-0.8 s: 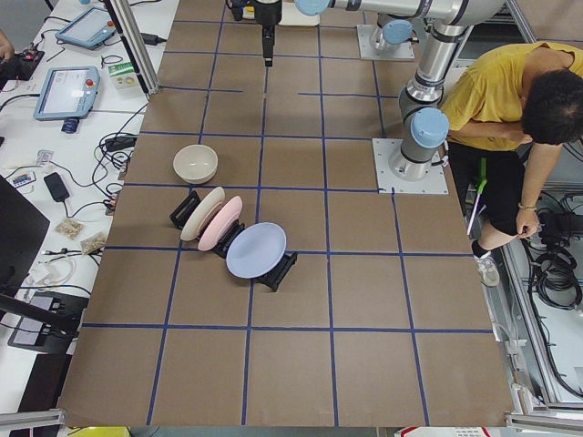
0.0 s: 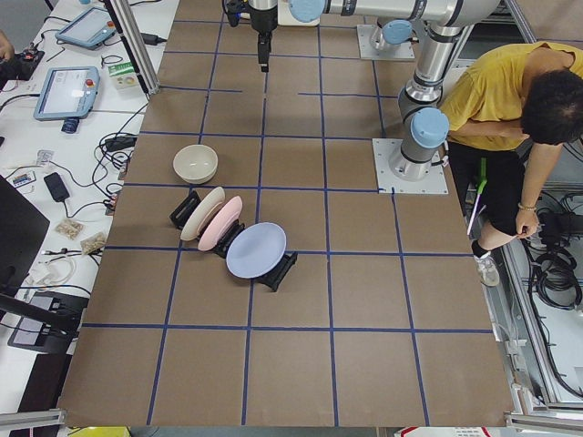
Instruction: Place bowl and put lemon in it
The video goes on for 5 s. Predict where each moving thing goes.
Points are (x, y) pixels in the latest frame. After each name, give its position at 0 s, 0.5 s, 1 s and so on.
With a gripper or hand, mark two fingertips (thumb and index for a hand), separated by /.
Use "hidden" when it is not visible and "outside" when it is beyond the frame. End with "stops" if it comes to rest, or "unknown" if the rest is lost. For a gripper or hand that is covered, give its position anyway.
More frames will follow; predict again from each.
cream bowl: (195, 163) (195, 163) (195, 163) (195, 163) (195, 163) (196, 162) (198, 161) (201, 160) (211, 146) (228, 123) (245, 99)
left gripper: (264, 72)/(264, 67) (242, 107)/(243, 101) (221, 142)/(221, 134) (199, 176)/(200, 167) (196, 182)/(198, 173) (196, 182)/(197, 175) (195, 182)/(196, 177) (197, 179)/(198, 175) (208, 164)/(208, 161) (226, 140)/(226, 136) (244, 116)/(244, 112)
hand on the left: (523, 131)/(529, 137) (521, 129)/(528, 134) (519, 126)/(527, 132) (518, 124)/(526, 129) (522, 118)/(531, 125) (506, 145)/(509, 155) (486, 178)/(482, 192) (473, 201)/(467, 215) (468, 208)/(464, 221) outside outside
hand on the right: (519, 232)/(521, 238) (520, 232)/(522, 237) (520, 232)/(522, 236) (521, 231)/(523, 236) (521, 230)/(524, 235) (509, 205)/(512, 211) (496, 175)/(498, 182) (492, 138)/(490, 146) (493, 115)/(488, 123) (495, 110)/(489, 118) (496, 106)/(490, 112)

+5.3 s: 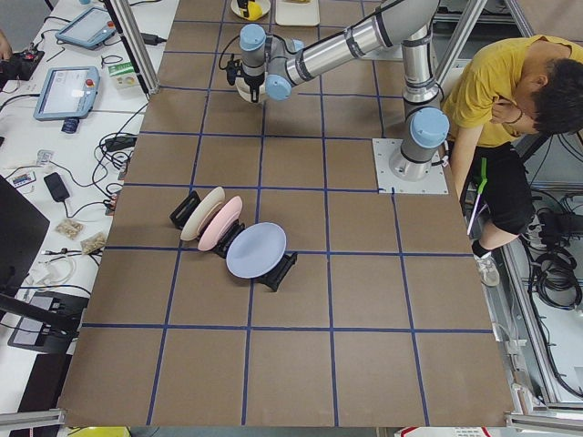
yellow lemon: (252, 9) (249, 20) (246, 30) (247, 47) (252, 70) (255, 78) (259, 82) (262, 86) stops
left gripper: (254, 102)/(254, 98) (256, 101)/(256, 97) (259, 100)/(259, 95) (259, 91)/(259, 86) (256, 75)/(256, 70) stops
right gripper: (246, 15)/(248, 8) (244, 25)/(246, 18) (243, 35)/(245, 28) (244, 52)/(246, 44) (249, 74)/(251, 67) (252, 82)/(253, 74) (254, 86)/(256, 78) (257, 89)/(258, 81) (253, 69)/(255, 61) (255, 64)/(256, 57) (257, 60)/(258, 54)
hand on the right: (496, 103)/(491, 109) (500, 101)/(494, 108) (504, 100)/(498, 106) (502, 104)/(495, 111) (495, 114)/(486, 122) (494, 114)/(485, 122) (495, 113)/(486, 120) (496, 111)/(487, 118) (495, 113)/(486, 121) stops

